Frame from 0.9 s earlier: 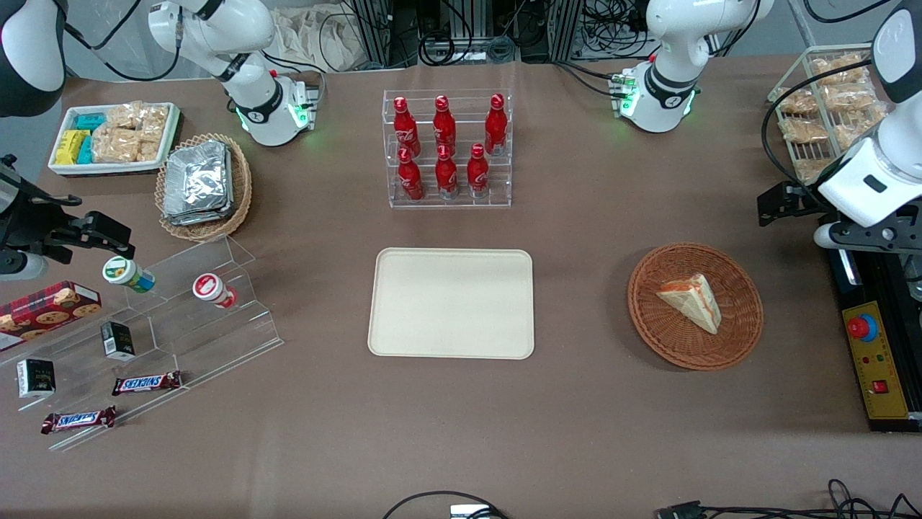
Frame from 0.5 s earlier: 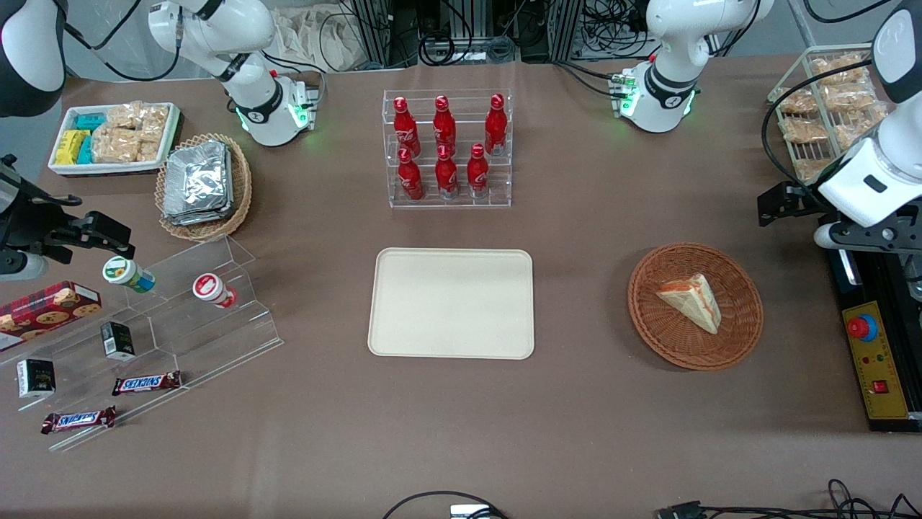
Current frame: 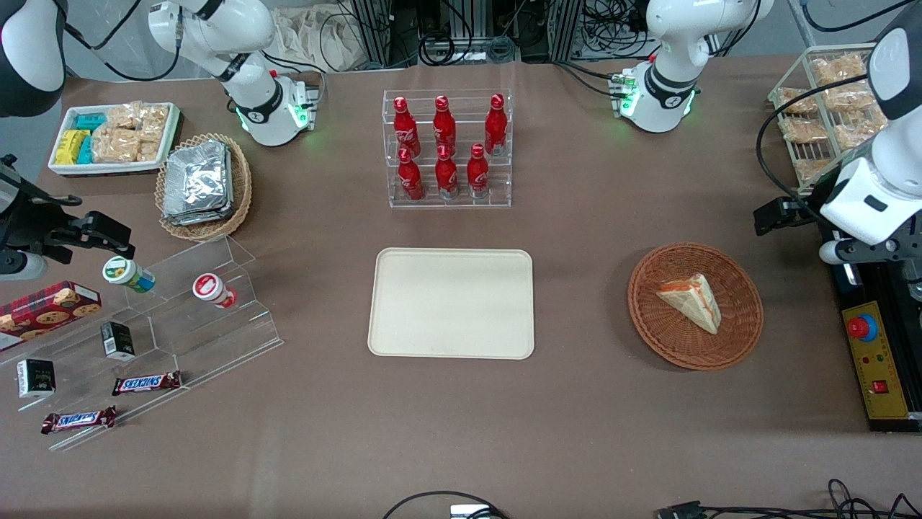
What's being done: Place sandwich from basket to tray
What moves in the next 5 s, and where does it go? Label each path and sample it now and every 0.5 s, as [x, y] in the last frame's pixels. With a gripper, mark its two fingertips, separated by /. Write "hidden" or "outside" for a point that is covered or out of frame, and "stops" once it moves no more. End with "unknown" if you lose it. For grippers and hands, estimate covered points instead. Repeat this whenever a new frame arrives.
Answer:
triangular sandwich: [693, 301] [693, 301] [693, 301] [693, 301] [693, 302] [696, 306] [711, 306] [738, 300] [699, 294] [607, 295] hidden
gripper: [760, 230]/[818, 225] [746, 260]/[789, 235] [712, 292]/[738, 262] [693, 302]/[716, 274] [679, 304]/[701, 277] [683, 301]/[693, 288] [700, 300]/[705, 293] [733, 293]/[741, 286] [718, 276]/[729, 274] [606, 264]/[617, 265] [526, 285]/[535, 286]

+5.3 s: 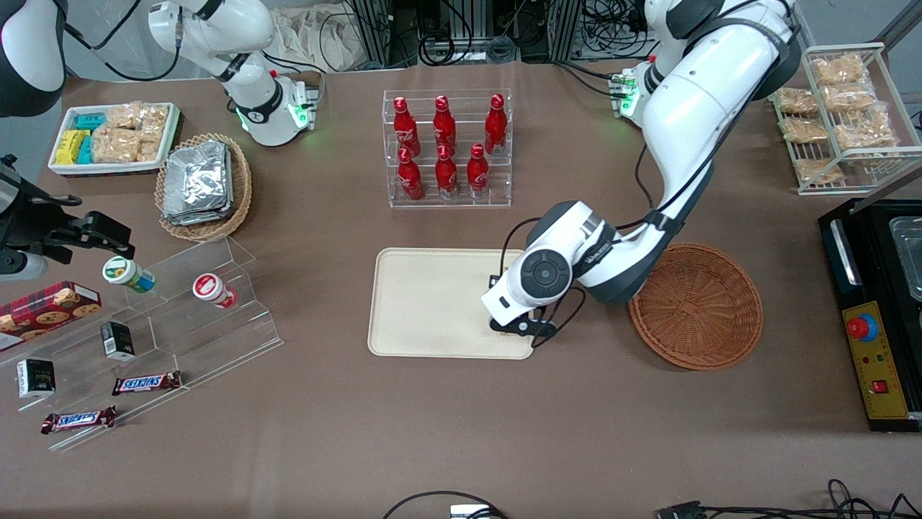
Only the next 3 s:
gripper: [514, 287]/[522, 288] [506, 293]/[523, 294] [496, 297]/[535, 298] [534, 296]/[580, 294] [607, 282]/[659, 273] [689, 249]/[746, 243] [762, 223]/[821, 223]

